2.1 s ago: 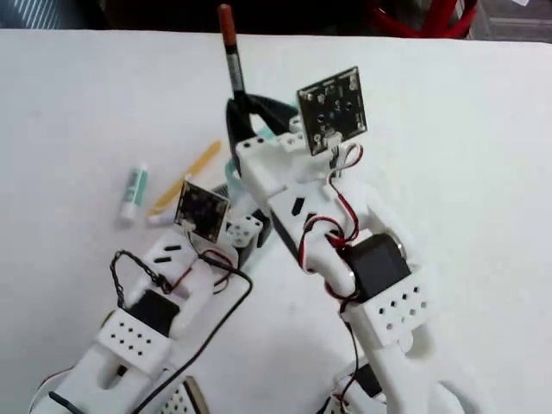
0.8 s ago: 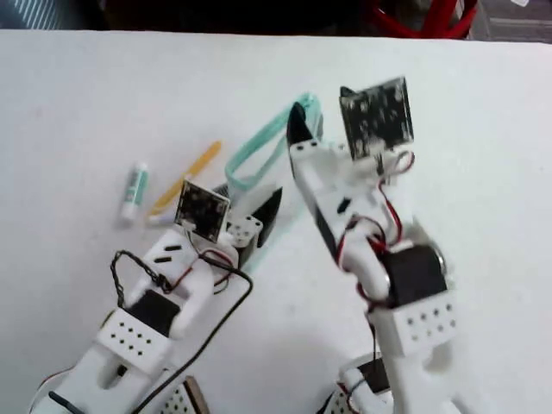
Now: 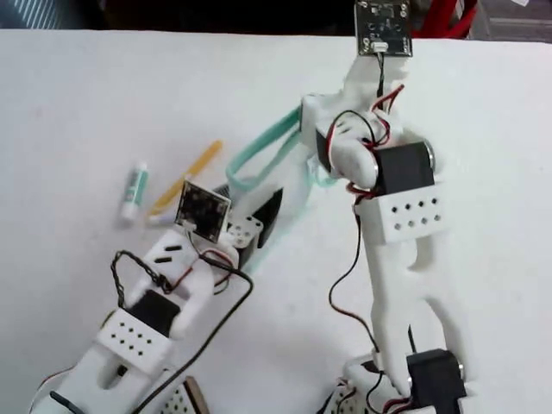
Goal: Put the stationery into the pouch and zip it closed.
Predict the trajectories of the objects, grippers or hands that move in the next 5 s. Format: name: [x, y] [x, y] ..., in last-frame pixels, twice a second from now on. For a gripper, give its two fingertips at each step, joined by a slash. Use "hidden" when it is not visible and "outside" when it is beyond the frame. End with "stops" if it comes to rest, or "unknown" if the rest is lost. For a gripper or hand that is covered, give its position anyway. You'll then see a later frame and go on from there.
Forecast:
red-capped marker: hidden hidden hidden hidden hidden [263, 175] [259, 178] [283, 197] [292, 207] stops
clear pouch with teal trim: [273, 179] [271, 181] [269, 181] [268, 180] [266, 179] [279, 164] [276, 163] [301, 205] [313, 220] stops
blue eraser: hidden hidden hidden hidden hidden [241, 193] [236, 196] [251, 210] [255, 216] stops
left gripper: [283, 187]/[246, 179] [285, 189]/[246, 179] [286, 189]/[246, 179] [287, 190]/[246, 180] [275, 204]/[226, 185] [192, 172]/[153, 167] [183, 189]/[152, 179] [197, 209]/[177, 193] [238, 212]/[218, 197] [256, 210]/[233, 197] [248, 210]/[227, 198]
right gripper: [312, 134]/[354, 125] [302, 137]/[338, 129] [298, 138]/[317, 131] [298, 139]/[308, 135] [301, 140]/[310, 135] [331, 128]/[340, 125] [334, 129]/[347, 125] [359, 160]/[397, 156] [394, 203]/[428, 204] [398, 229]/[429, 233] [379, 240]/[410, 242]

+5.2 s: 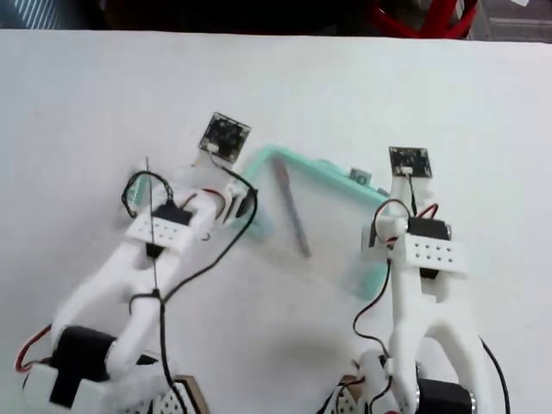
red-capped marker: [292, 207] [292, 207] [292, 208] [294, 210] [294, 210] [284, 202] [265, 188] hidden hidden hidden hidden
clear pouch with teal trim: [312, 219] [312, 219] [313, 220] [316, 222] [315, 222] [307, 214] [288, 195] [272, 184] [255, 172] [242, 174] [228, 179]
blue eraser: [255, 216] [255, 216] [256, 216] [260, 219] [260, 219] [251, 214] [235, 205] hidden hidden hidden [169, 159]
yellow pen: hidden [176, 179] [176, 179] [176, 179] [176, 179] [175, 179] [173, 178] [169, 173] [165, 169] [154, 160] [142, 150]
green and white glue stick: [135, 194] [135, 194] [135, 194] [135, 194] [135, 194] [135, 194] [134, 194] [130, 192] [125, 191] [110, 189] [87, 186]
left gripper: [245, 210]/[224, 198] [243, 207]/[229, 198] [243, 207]/[229, 198] [243, 207]/[229, 198] [243, 207]/[229, 198] [243, 206]/[228, 198] [241, 204]/[227, 196] [237, 198]/[223, 190] [232, 192]/[218, 184] stops
right gripper: [372, 245]/[403, 246] [369, 250]/[398, 251] [360, 252]/[384, 251] [386, 255]/[405, 256] [394, 256]/[409, 252] [381, 252]/[394, 246] [355, 231]/[367, 225] [333, 207]/[345, 201] [311, 183]/[323, 177] [291, 191]/[302, 182] [269, 209]/[278, 197]

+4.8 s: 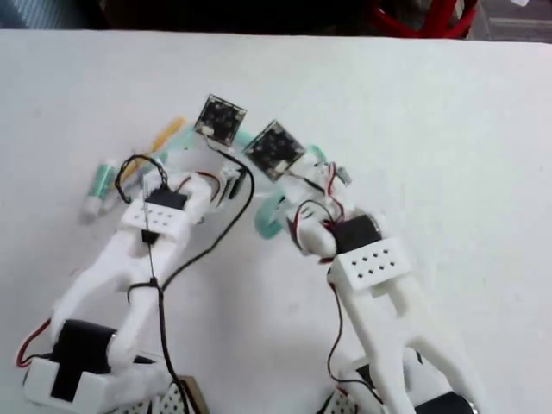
red-capped marker: hidden hidden [196, 168] hidden hidden [198, 168] [198, 168] [206, 174] [236, 183] [245, 186] [246, 187]
clear pouch with teal trim: [235, 177] [216, 181] [213, 180] [215, 183] [216, 186] [216, 186] [216, 186] [226, 190] [254, 199] [261, 201] [263, 201]
blue eraser: [177, 159] [158, 159] [154, 158] [155, 158] [157, 160] [160, 164] [160, 165] [170, 174] [200, 186] [210, 190] [210, 191]
yellow pen: [147, 154] [136, 145] [131, 138] [133, 140] [135, 141] [135, 141] [135, 141] [142, 147] [159, 161] [166, 159] [169, 160]
pale lavender pen: [135, 179] [128, 162] [124, 154] [125, 156] [125, 157] [126, 157] hidden hidden hidden hidden hidden
green and white glue stick: [99, 188] [70, 183] [69, 182] [68, 182] hidden hidden [68, 182] stops
left gripper: [234, 192]/[219, 185] [235, 193]/[220, 185] [238, 193]/[223, 185] [239, 182]/[216, 178] [198, 161]/[174, 160] [131, 137]/[112, 137] [126, 145]/[110, 141] [140, 157]/[127, 147] [180, 159]/[169, 147] [183, 148]/[171, 137] [166, 137]/[155, 127]
right gripper: [280, 200]/[290, 190] [252, 222]/[261, 207] [251, 223]/[265, 199] [272, 216]/[293, 173] [289, 220]/[310, 180] [298, 226]/[315, 210] [300, 228]/[316, 216] [302, 228]/[316, 216] [304, 228]/[317, 216] [310, 225]/[323, 215] [315, 223]/[329, 213]

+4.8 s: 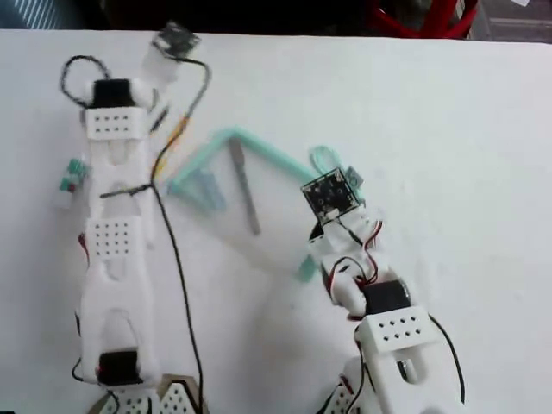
clear pouch with teal trim: [261, 201] [266, 202] [271, 203] [275, 204] [275, 204] [275, 204] [275, 204] [275, 204] [275, 204] [275, 204] [269, 203]
blue eraser: [210, 190] [212, 192] [215, 195] [219, 198] [219, 198] [219, 198] [219, 198] [219, 198] [219, 198] [219, 198] [215, 194]
yellow pen: [167, 158] [173, 164] [179, 169] [185, 170] [185, 170] [185, 170] [185, 170] [185, 170] [185, 170] [185, 170] [180, 168]
left gripper: [159, 129]/[146, 120] [178, 149]/[168, 138] [196, 161]/[188, 149] [213, 154]/[204, 142] [210, 161]/[201, 148] [204, 172]/[193, 159] [193, 185]/[181, 176] [185, 195]/[171, 191] stops
right gripper: [315, 223]/[329, 213] [315, 223]/[329, 213] [315, 223]/[329, 213] [315, 223]/[329, 213] [320, 222]/[334, 212] [324, 226]/[338, 217] [333, 249]/[352, 239] [332, 270]/[354, 259] [304, 276]/[329, 263] [310, 276]/[334, 265] [302, 277]/[325, 265]

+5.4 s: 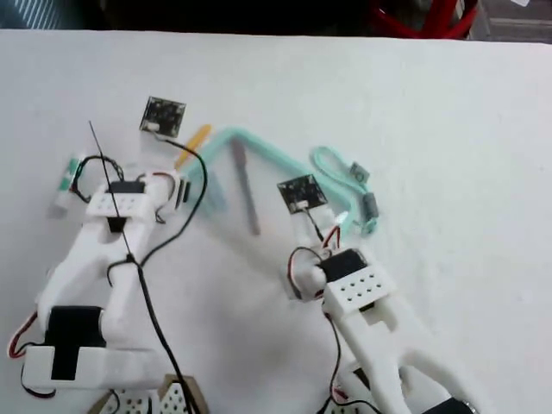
red-capped marker: [246, 186] [246, 186] [245, 185] [244, 177] [242, 169] [254, 169] [284, 181] [314, 193] [326, 204] [317, 207] [298, 215]
clear pouch with teal trim: [265, 203] [265, 203] [264, 202] [266, 187] [268, 173] [279, 166] [305, 170] [331, 175] [342, 182] [336, 184] [321, 191]
left gripper: [185, 198]/[171, 193] [185, 190]/[172, 185] [185, 179]/[172, 174] [185, 179]/[172, 174] [185, 179]/[172, 174] [186, 180]/[172, 175] [187, 182]/[172, 177] [188, 185]/[173, 178] [189, 186]/[173, 179] [191, 190]/[173, 179] [161, 176]/[143, 171]
right gripper: [296, 279]/[317, 266] [295, 283]/[315, 268] [285, 286]/[302, 271] [291, 253]/[309, 241] [297, 219]/[316, 211] [308, 189]/[328, 185] [327, 166]/[347, 163] [346, 143]/[365, 141] [350, 132]/[370, 131] [337, 137]/[357, 135] [289, 149]/[304, 146]

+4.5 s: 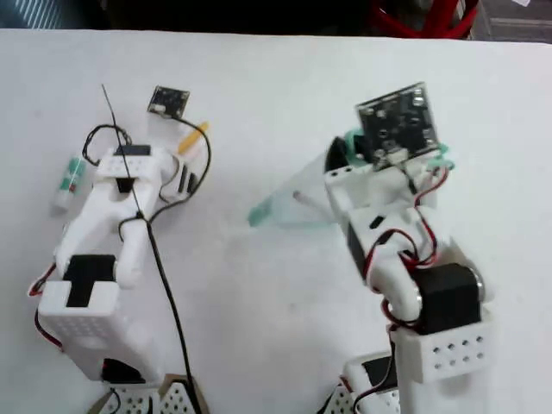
red-capped marker: [317, 207] [298, 215] hidden hidden hidden hidden hidden hidden hidden hidden hidden
clear pouch with teal trim: [336, 184] [321, 191] [315, 192] [311, 196] [308, 199] [308, 199] [308, 199] [308, 199] [308, 199] [307, 200] [302, 204]
pale lavender pen: [175, 173] [174, 173] [171, 176] [171, 176] [170, 175] [167, 169] [166, 166] hidden hidden hidden hidden
left gripper: [191, 190]/[173, 179] [161, 176]/[143, 171] [168, 181]/[146, 163] [174, 177]/[153, 157] [179, 172]/[160, 152] [178, 162]/[163, 150] [178, 166]/[165, 155] [182, 179]/[172, 167] [186, 191]/[180, 179] [185, 144]/[177, 137] [181, 97]/[172, 91]
right gripper: [337, 137]/[357, 135] [289, 149]/[304, 146] [275, 154]/[290, 151] [263, 160]/[276, 156] [253, 165]/[266, 161] [253, 166]/[266, 162] [253, 166]/[266, 162] [253, 166]/[266, 162] [253, 166]/[266, 162] [248, 170]/[261, 165] [231, 185]/[244, 178]

